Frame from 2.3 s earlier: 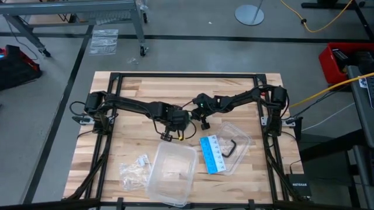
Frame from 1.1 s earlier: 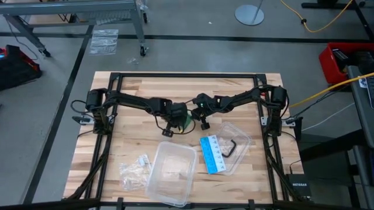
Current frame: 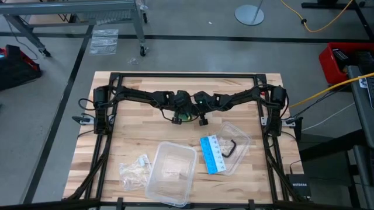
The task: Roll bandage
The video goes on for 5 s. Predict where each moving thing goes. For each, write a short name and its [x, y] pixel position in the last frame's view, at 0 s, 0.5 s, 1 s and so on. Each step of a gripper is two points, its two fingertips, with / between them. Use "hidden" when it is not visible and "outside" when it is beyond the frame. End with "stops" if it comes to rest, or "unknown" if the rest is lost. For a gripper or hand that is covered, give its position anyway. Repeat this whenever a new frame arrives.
green bandage: [184, 116] [184, 116] [185, 115] [185, 114] [185, 114] [185, 113] [185, 113] [186, 111] [187, 107] [188, 103] [189, 102]
robot's left gripper: [187, 107]/[187, 107] [182, 113]/[182, 113] [180, 120]/[180, 120] [183, 115]/[183, 115] [185, 110]/[185, 110] [186, 104]/[186, 104] [183, 111]/[183, 111] [181, 120]/[181, 120] [185, 110]/[185, 110] [184, 102]/[184, 102] [184, 98]/[184, 98]
robot's right gripper: [191, 113]/[191, 112] [191, 110]/[191, 110] [193, 107]/[193, 106] [192, 106]/[192, 106] [192, 106]/[192, 106] [194, 103]/[194, 103] [195, 103]/[195, 103] [195, 103]/[195, 103] [194, 104]/[194, 103] [196, 100]/[196, 100] [198, 99]/[198, 99]

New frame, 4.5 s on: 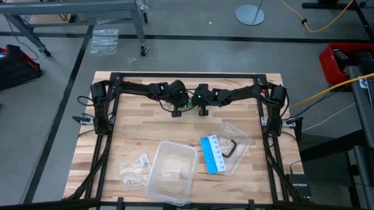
robot's left gripper: [184, 102]/[184, 102] [184, 98]/[184, 98] [183, 96]/[183, 96] [181, 95]/[181, 95] [184, 94]/[184, 94] [186, 91]/[186, 91] [178, 85]/[178, 85] [153, 91]/[153, 91] [135, 113]/[135, 113] [146, 140]/[146, 140] [143, 139]/[145, 142]
robot's right gripper: [196, 100]/[196, 100] [198, 99]/[198, 99] [201, 95]/[201, 95] [210, 96]/[210, 96] [214, 94]/[214, 93] [216, 86]/[217, 86] [220, 84]/[220, 84] [221, 82]/[221, 81] [222, 92]/[222, 92] [219, 116]/[219, 116] [217, 119]/[217, 119]

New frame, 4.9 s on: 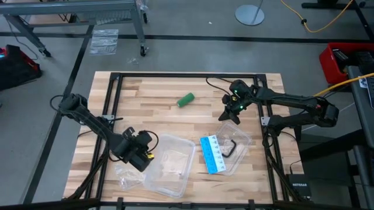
clear plastic bag: [131, 172] [131, 172] [131, 172] [131, 172] [131, 173] [133, 175] [135, 166] [137, 156] [140, 143] [145, 128] [148, 117]
robot's left gripper: [146, 142]/[147, 144] [122, 153]/[126, 157] [125, 162]/[129, 166] [128, 165]/[133, 169] [126, 161]/[131, 165] [132, 167]/[135, 170] [133, 168]/[133, 168] [138, 154]/[138, 154] [137, 134]/[137, 134] [137, 121]/[137, 121] [142, 108]/[142, 108]
robot's right gripper: [218, 120]/[218, 120] [213, 124]/[213, 124] [210, 129]/[209, 124] stops

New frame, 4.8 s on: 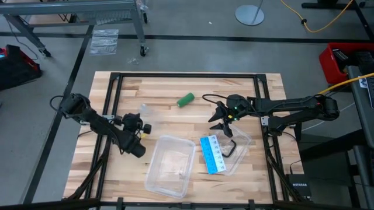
clear plastic bag: [147, 118] [150, 114] [153, 109] [158, 111] [163, 114] [167, 116] stops
robot's left gripper: [140, 113]/[140, 113] [143, 104]/[143, 104] [145, 103]/[145, 103] [149, 106]/[149, 106] [156, 108]/[156, 108] [161, 111]/[161, 111] stops
robot's right gripper: [210, 129]/[208, 122] [210, 129]/[208, 122] [210, 128]/[208, 122] [205, 122]/[205, 114] [199, 115]/[199, 107] [191, 115]/[191, 107] [184, 118]/[182, 111] [182, 119]/[181, 112] stops

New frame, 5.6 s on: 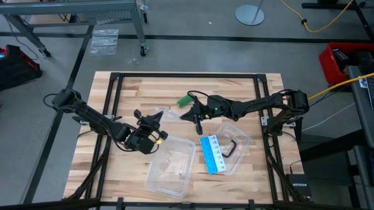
clear plastic bag: [168, 117] [167, 111] [174, 105] [176, 100] [173, 94] [171, 92] [173, 94] [176, 94] [181, 93] [183, 93] [184, 93]
robot's left gripper: [164, 112]/[164, 112] [159, 103]/[163, 106] [166, 107]/[170, 110] [172, 106]/[175, 109] [174, 103]/[177, 105] [179, 100]/[181, 101] [181, 98]/[183, 99] [182, 98]/[184, 99] [182, 96]/[184, 97] [182, 95]/[184, 95] [183, 96]/[187, 95]
robot's right gripper: [180, 118]/[180, 117] [180, 116]/[180, 115] [183, 101]/[183, 101] [185, 97]/[185, 97] [186, 94]/[186, 94] [185, 92]/[185, 92] [185, 94]/[185, 94] [188, 91]/[188, 91] [192, 87]/[192, 87] stops

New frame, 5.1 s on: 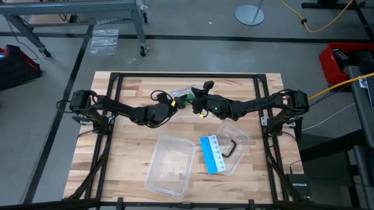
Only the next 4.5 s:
robot's right gripper: [192, 88]/[192, 88] [192, 88]/[192, 88] [192, 88]/[192, 88] [192, 88]/[192, 88] [188, 97]/[188, 97] [192, 92]/[192, 92] [193, 89]/[193, 88] [190, 95]/[193, 90] [190, 95]/[193, 90] [186, 106]/[187, 100]

